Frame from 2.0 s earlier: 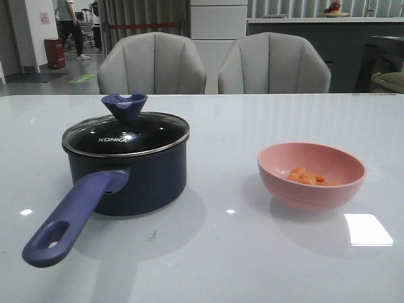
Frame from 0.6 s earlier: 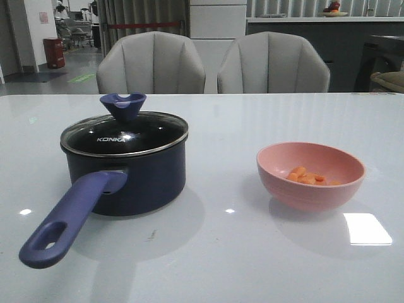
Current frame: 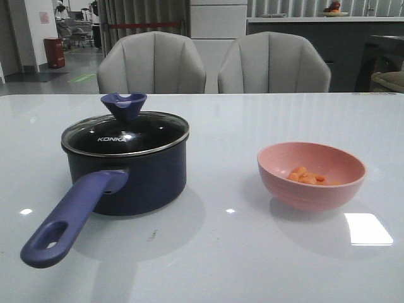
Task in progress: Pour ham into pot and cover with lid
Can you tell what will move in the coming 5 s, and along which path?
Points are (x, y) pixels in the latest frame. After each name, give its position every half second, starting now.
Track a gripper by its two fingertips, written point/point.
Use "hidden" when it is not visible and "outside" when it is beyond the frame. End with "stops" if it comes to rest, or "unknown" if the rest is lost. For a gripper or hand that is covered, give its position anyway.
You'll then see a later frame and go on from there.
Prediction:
glass lid with blue knob: (125, 130) (125, 130) (125, 130) (125, 130) (125, 130) (125, 130) (125, 130) (125, 130) (124, 125) (83, 111) (8, 110)
left gripper: outside outside outside (50, 47)/(115, 51) (69, 66)/(133, 70) (94, 94)/(157, 97) (98, 107)/(161, 110) (100, 112)/(158, 115) (99, 108)/(153, 109) (62, 93)/(105, 93) (0, 89)/(15, 88)

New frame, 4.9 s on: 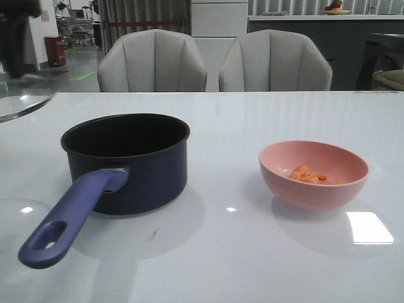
glass lid with blue knob: (9, 100) (7, 148) (6, 187) (6, 192) stops
left gripper: (0, 78)/(17, 77) (0, 125)/(8, 125) (0, 164)/(0, 164) (0, 167)/(1, 167) outside outside outside outside outside outside outside

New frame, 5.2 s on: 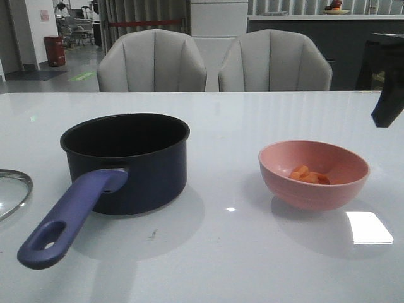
pink bowl: (312, 175) (312, 175) (311, 173) (258, 108) (148, 54) (122, 53) (124, 48) (113, 45) (137, 47) (194, 48) (316, 107)
orange ham slices: (311, 179) (311, 178) (309, 177) (258, 115) (150, 74) (128, 85) (140, 83) hidden hidden hidden hidden
right gripper: (379, 126)/(403, 128) (340, 169)/(382, 168) (340, 178)/(362, 175) (289, 107)/(311, 101) (177, 54)/(199, 50) (132, 53)/(160, 53) (139, 69)/(161, 61) (127, 75)/(150, 70) (145, 48)/(178, 49) (223, 38)/(254, 31) (338, 104)/(368, 94)

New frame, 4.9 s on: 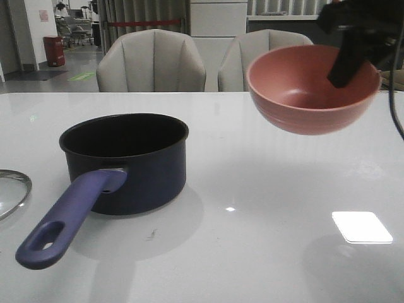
pink bowl: (314, 89) (322, 172) (322, 178) stops
right gripper: (336, 85)/(367, 76) (347, 168)/(371, 159) (340, 170)/(374, 164) (360, 56)/(396, 54) outside outside outside outside outside outside outside

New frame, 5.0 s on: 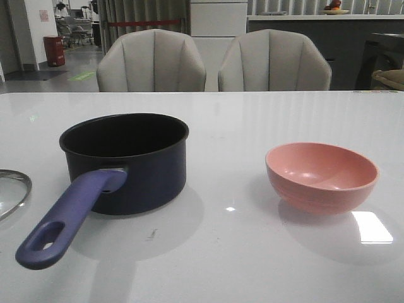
glass lid with blue knob: (6, 193) (6, 193) (6, 193) (8, 191) (8, 179) (29, 134) (85, 89) (115, 111) (120, 123) (122, 125) (126, 127)
left gripper: outside outside (0, 173)/(0, 174) (0, 170)/(0, 172) (0, 159)/(0, 161) (15, 112)/(27, 115) (58, 65)/(103, 71) (89, 89)/(135, 96) (96, 101)/(142, 108) (98, 103)/(145, 109) (103, 107)/(149, 112)

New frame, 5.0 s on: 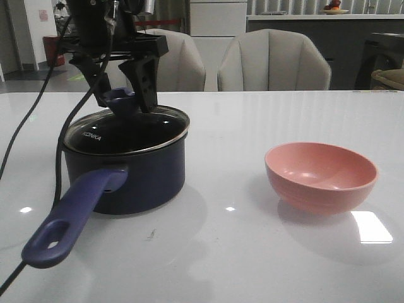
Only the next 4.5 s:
glass lid with blue knob: (126, 127) (124, 126) (120, 126) (118, 129) stops
left gripper: (103, 107)/(149, 112) (101, 105)/(147, 111) (98, 105)/(144, 111) (95, 108)/(143, 115) (87, 93)/(139, 100) (53, 57)/(93, 64) (0, 37)/(13, 43) outside outside outside

